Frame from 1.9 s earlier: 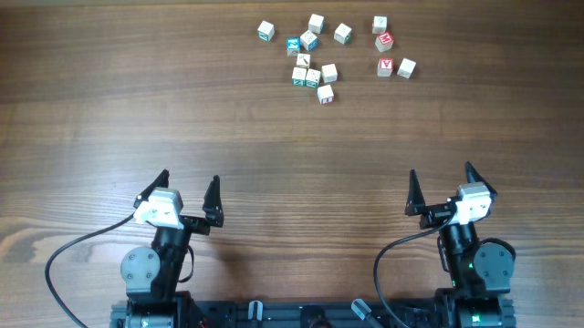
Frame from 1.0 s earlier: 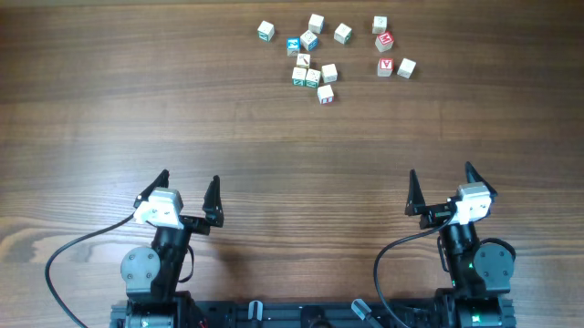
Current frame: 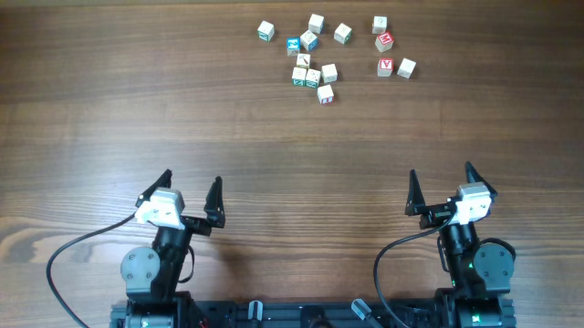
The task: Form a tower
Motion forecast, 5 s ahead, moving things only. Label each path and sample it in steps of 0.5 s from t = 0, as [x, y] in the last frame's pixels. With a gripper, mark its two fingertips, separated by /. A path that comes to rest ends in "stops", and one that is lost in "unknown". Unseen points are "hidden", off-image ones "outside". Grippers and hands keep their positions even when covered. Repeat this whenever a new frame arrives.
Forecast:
robot's left gripper: [171, 171]/[218, 179] [170, 156]/[217, 161] [172, 156]/[219, 159] [172, 136]/[218, 135] [164, 139]/[211, 133] [145, 118]/[195, 107] [172, 92]/[220, 86] [190, 90]/[236, 86] [207, 83]/[253, 82] [266, 76]/[306, 82] [274, 78]/[312, 84]

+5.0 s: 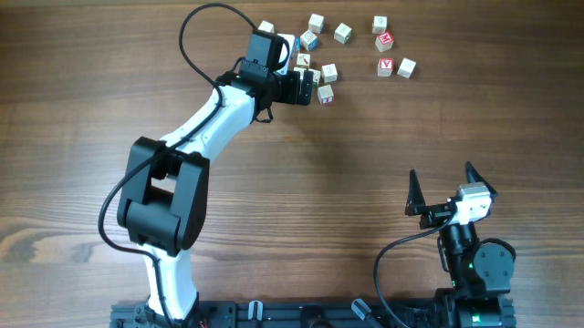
white block with green Z: [299, 77] [299, 77] [299, 77] [299, 77] [299, 76] [298, 75] hidden hidden [285, 74] hidden [245, 108]
robot's left gripper: [274, 78]/[312, 84] [277, 79]/[315, 85] [280, 75]/[317, 82] [282, 77]/[318, 84] [285, 74]/[320, 81] [280, 71]/[316, 77] [277, 68]/[314, 74] [268, 42]/[305, 46] [269, 60]/[305, 66] [259, 72]/[293, 78] [258, 63]/[271, 66]

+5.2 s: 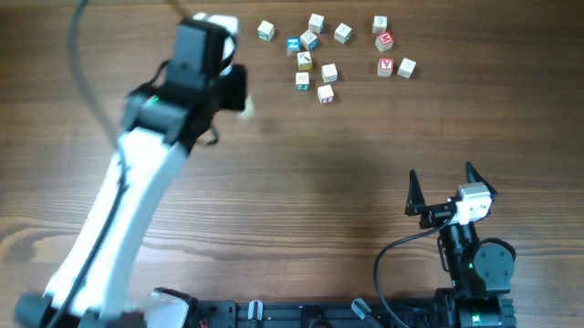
white block with green Z: [245, 108] [206, 216] [198, 238] hidden hidden hidden hidden hidden hidden hidden [195, 172]
robot's left gripper: [221, 72]/[240, 75] [177, 184]/[225, 167] [191, 243]/[229, 214] [195, 258]/[214, 223] [204, 204]/[215, 194] [185, 173]/[227, 175] [192, 186]/[230, 186] [198, 172]/[205, 171] [190, 171]/[205, 171] [191, 170]/[204, 171] [155, 136]/[204, 138]

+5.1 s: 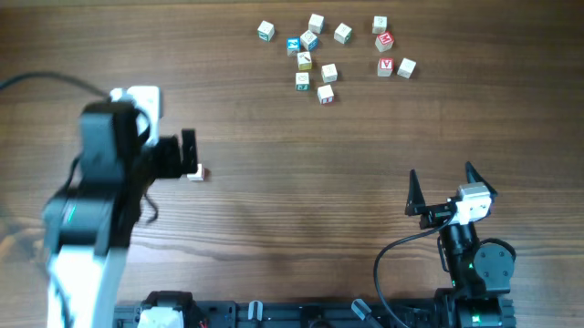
white block with blue side: [329, 73] [329, 73] [329, 73] [329, 73] [329, 73] [329, 73] hidden hidden hidden hidden [245, 160]
robot's left gripper: [135, 137]/[191, 138] [111, 243]/[175, 244] [113, 248]/[177, 249] stops
robot's right gripper: [413, 171]/[465, 163] [413, 171]/[465, 163] [416, 167]/[449, 168] [410, 170]/[404, 179] [391, 97]/[423, 111] [353, 35]/[397, 38] [320, 63]/[354, 61] [325, 69]/[337, 69] [287, 50]/[298, 51] [248, 146]/[258, 146] [239, 154]/[255, 158]

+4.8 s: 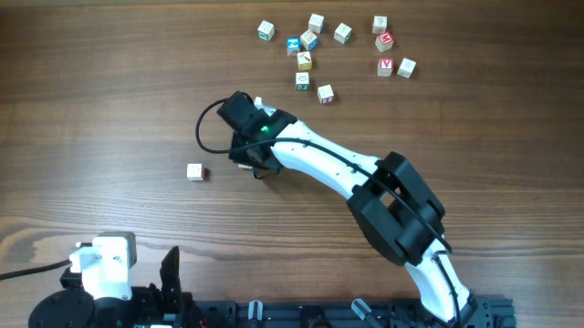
white block with green letter: [302, 81] [302, 81] [302, 81] hidden hidden hidden [228, 143] stops
robot's left gripper: [113, 248]/[177, 249] [113, 248]/[177, 249] [113, 248]/[177, 250] [113, 248]/[177, 250] [113, 248]/[177, 249] [113, 248]/[177, 249] [113, 248]/[177, 249] [114, 246]/[177, 247] [131, 200]/[196, 218] [131, 196]/[197, 215] [135, 186]/[199, 204]
robot's right gripper: [243, 154]/[253, 156] [228, 153]/[265, 159] [277, 55]/[318, 55] [286, 74]/[311, 73] [298, 83]/[308, 83] [213, 137]/[222, 132] [208, 139]/[245, 121] [403, 100]/[466, 107] [434, 181]/[475, 206] [428, 194]/[474, 212] [512, 237]/[568, 264]

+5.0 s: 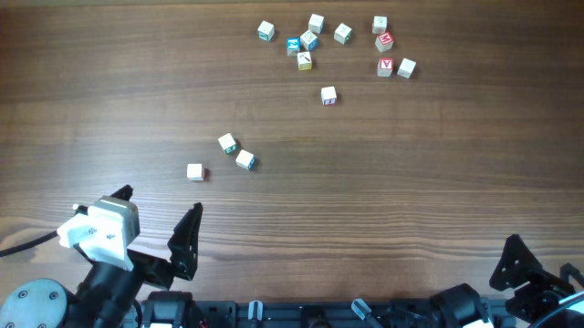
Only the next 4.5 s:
robot's left gripper: [135, 186]/[199, 204] [153, 158]/[210, 169] [204, 151]/[241, 131] [211, 144]/[240, 129] [220, 148]/[234, 142] [171, 141]/[183, 139] [176, 154]/[186, 153] [184, 155]/[195, 157] [178, 159]/[187, 159] [179, 156]/[189, 156]
robot's right gripper: [512, 237]/[568, 264] [546, 246]/outside stops

